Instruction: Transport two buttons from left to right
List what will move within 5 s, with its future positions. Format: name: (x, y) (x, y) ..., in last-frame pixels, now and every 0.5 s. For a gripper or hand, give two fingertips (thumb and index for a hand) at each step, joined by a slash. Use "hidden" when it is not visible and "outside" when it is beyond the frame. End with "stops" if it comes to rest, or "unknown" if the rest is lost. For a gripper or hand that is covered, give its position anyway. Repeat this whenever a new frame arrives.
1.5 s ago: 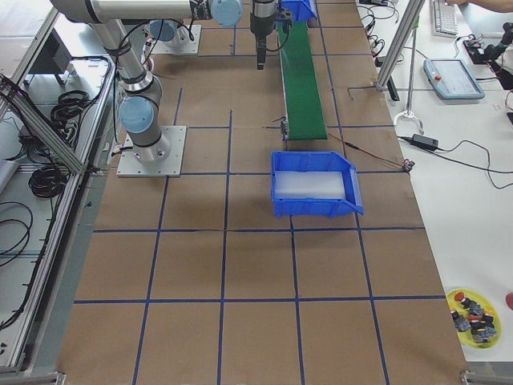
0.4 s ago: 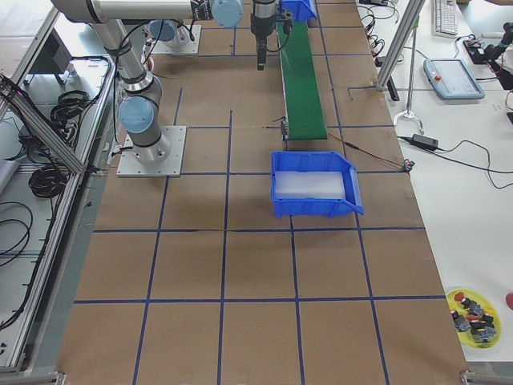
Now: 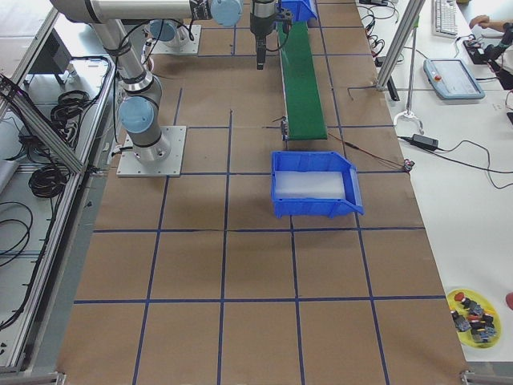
human hand: (479, 26)/(470, 26) (478, 33)/(471, 34) (478, 41)/(472, 41) stops
robot's left gripper: outside outside outside outside outside outside outside/(272, 0) outside/(273, 5) (272, 4)/(272, 11) (269, 8)/(269, 15) (269, 10)/(269, 13)

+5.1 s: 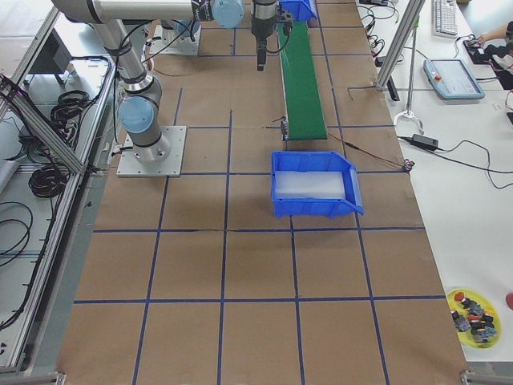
yellow-capped push button: hidden hidden hidden hidden (293, 2) (293, 23) (293, 27) (294, 32) (294, 36) (294, 38) (295, 41)
robot's left gripper: (269, 10)/(269, 13) (271, 1)/(271, 4) outside outside (289, 4)/(290, 8) (289, 23)/(290, 28) (290, 30)/(290, 35) (291, 24)/(292, 34) (292, 7)/(294, 17) outside/(295, 5) outside

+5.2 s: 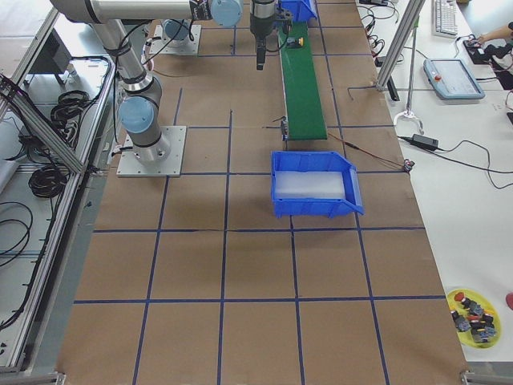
yellow-capped push button: (295, 43) (296, 47) (296, 49) (296, 52) (297, 56) (297, 60) (298, 63) (299, 66) (299, 69) (299, 71) (300, 75)
robot's left gripper: outside outside outside outside/(286, 5) (287, 3)/(287, 10) (288, 5)/(287, 11) (289, 5)/(289, 8) outside outside outside outside
robot's right gripper: (260, 53)/(260, 69) (260, 52)/(260, 68) (260, 52)/(260, 67) (259, 51)/(259, 66) (259, 51)/(259, 66) (259, 51)/(259, 67) (260, 52)/(260, 67) (261, 51)/(261, 66) (262, 53)/(263, 69) (274, 58)/(275, 74) (279, 63)/(281, 78)

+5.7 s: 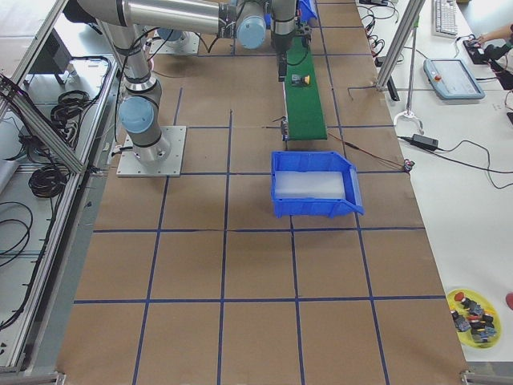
yellow-capped push button: (301, 80) (301, 84) (301, 87) (302, 90) (303, 93) (303, 96) (304, 100) (305, 104) (306, 107) (307, 112) (312, 124)
robot's left gripper: (292, 12)/(293, 16) (292, 19)/(292, 24) (291, 24)/(292, 28) (291, 21)/(293, 29) (292, 11)/(293, 21) (285, 3)/(286, 12) outside/(272, 4) outside/(268, 0) outside stops
robot's right gripper: (280, 65)/(281, 81) (281, 73)/(282, 88) (286, 80)/(287, 95) (296, 83)/(297, 99) (303, 84)/(303, 100) (304, 83)/(304, 100) (303, 91)/(301, 107) (302, 97)/(301, 112) (301, 102)/(300, 116) (304, 107)/(305, 113) (312, 105)/(313, 112)

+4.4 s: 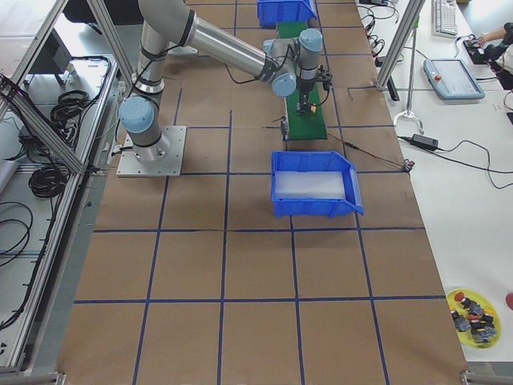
yellow-capped push button: (306, 108) (311, 121) (315, 134) (315, 159) (310, 177) (302, 181) (298, 186) stops
red-capped push button: hidden hidden hidden (297, 57) (297, 58) (297, 61) (297, 64) (298, 68) (298, 71) (299, 75) (299, 78)
robot's right gripper: (302, 107)/(302, 113) (311, 103)/(311, 110) (313, 130)/(314, 138) (311, 165)/(314, 174) (304, 175)/(307, 185) (295, 180)/(297, 189) (291, 184)/(293, 194) (295, 179)/(298, 195) (314, 164)/(319, 181) (330, 120)/(335, 139) (323, 80)/(326, 98)

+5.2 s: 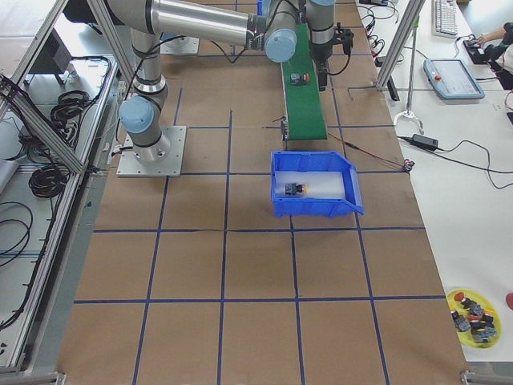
red-capped push button: (300, 79) (300, 83) (301, 87) (301, 90) (302, 93) (302, 97) (303, 101) (304, 105) (304, 108) stops
robot's right gripper: (319, 67)/(320, 84) (308, 67)/(308, 84) (304, 71)/(304, 88) (302, 75)/(302, 91) (303, 76)/(303, 92) (303, 81)/(303, 98) (306, 88)/(306, 105) (307, 95)/(307, 111) (305, 99)/(305, 115) (304, 105)/(304, 116) (307, 108)/(308, 115)

